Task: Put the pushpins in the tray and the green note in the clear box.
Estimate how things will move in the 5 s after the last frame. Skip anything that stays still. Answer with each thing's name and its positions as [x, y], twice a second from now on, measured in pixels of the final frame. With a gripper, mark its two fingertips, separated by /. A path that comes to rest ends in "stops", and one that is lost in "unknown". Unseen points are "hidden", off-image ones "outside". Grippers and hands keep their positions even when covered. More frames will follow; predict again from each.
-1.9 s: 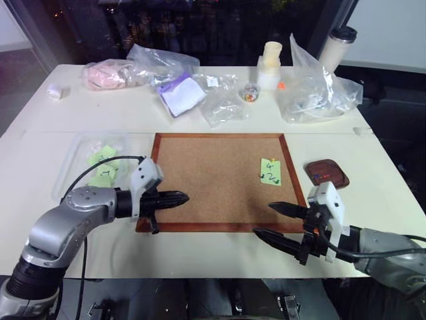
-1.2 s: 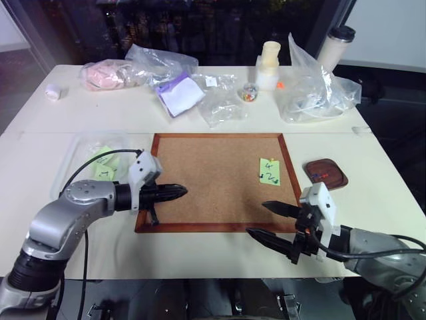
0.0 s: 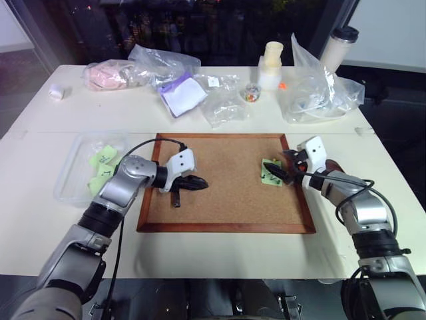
yellow pushpin: [272, 160] [272, 160] [284, 144] [326, 165] [329, 169] [332, 170] hidden hidden [333, 170] stops
green pushpin: [277, 181] [277, 181] [277, 181] [277, 181] [277, 181] [277, 181] [277, 181] [276, 182] [275, 182] [285, 178] [309, 173]
right gripper: [264, 163]/[283, 151] [270, 161]/[273, 159] [282, 145]/[285, 142] [324, 165]/[327, 163] [327, 169]/[330, 167] [324, 169]/[339, 171] [315, 165]/[340, 162] [297, 172]/[313, 170] [280, 179]/[286, 177] [280, 178]/[287, 176] [297, 173]/[313, 170]

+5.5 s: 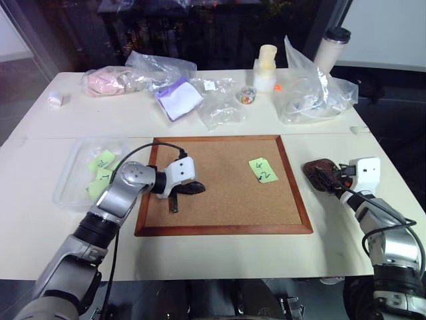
green note: [263, 170] [263, 170] [263, 170] [261, 171] [250, 178] [251, 178] [258, 167] [259, 160] [260, 152] stops
green pushpin: [260, 178] [260, 178] [260, 178] [258, 179] [254, 179] [260, 175] [268, 163] [270, 155] [271, 148] [272, 143] [281, 133]
left gripper: [206, 188]/[204, 190] [206, 188]/[204, 190] [206, 189]/[204, 191] [205, 190]/[203, 192] [204, 191]/[202, 193] [206, 191]/[204, 193] [206, 190]/[205, 192] [222, 169]/[219, 172] [252, 152]/[246, 157] [273, 139]/[268, 144] [267, 142]/[265, 145]
right gripper: [314, 167]/[339, 165] [288, 162]/[314, 151] [253, 175]/[275, 164] [249, 179]/[258, 173] [251, 179]/[255, 176] [258, 174]/[261, 172] [266, 163]/[269, 161] [268, 155]/[271, 153] [269, 148]/[272, 145] [270, 143]/[273, 140] [279, 133]/[282, 130]

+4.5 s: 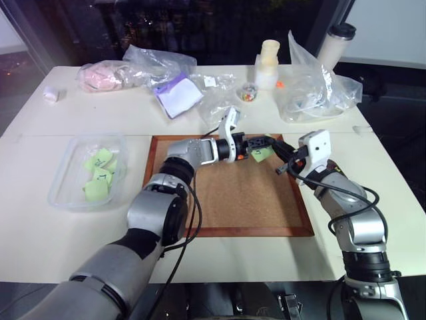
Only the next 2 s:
green note: [262, 149] [259, 150] [255, 149] [247, 147] [240, 145]
green pushpin: [272, 143] [281, 133] [294, 134] [310, 150] [326, 167]
left gripper: [273, 139]/[268, 144] [267, 142]/[265, 145] [262, 142]/[261, 144] [257, 142]/[256, 144] [252, 141]/[251, 143]
right gripper: [270, 143]/[273, 140] [279, 133]/[282, 130] [292, 133]/[299, 132] [305, 150]/[322, 151] [318, 167]/[345, 169]

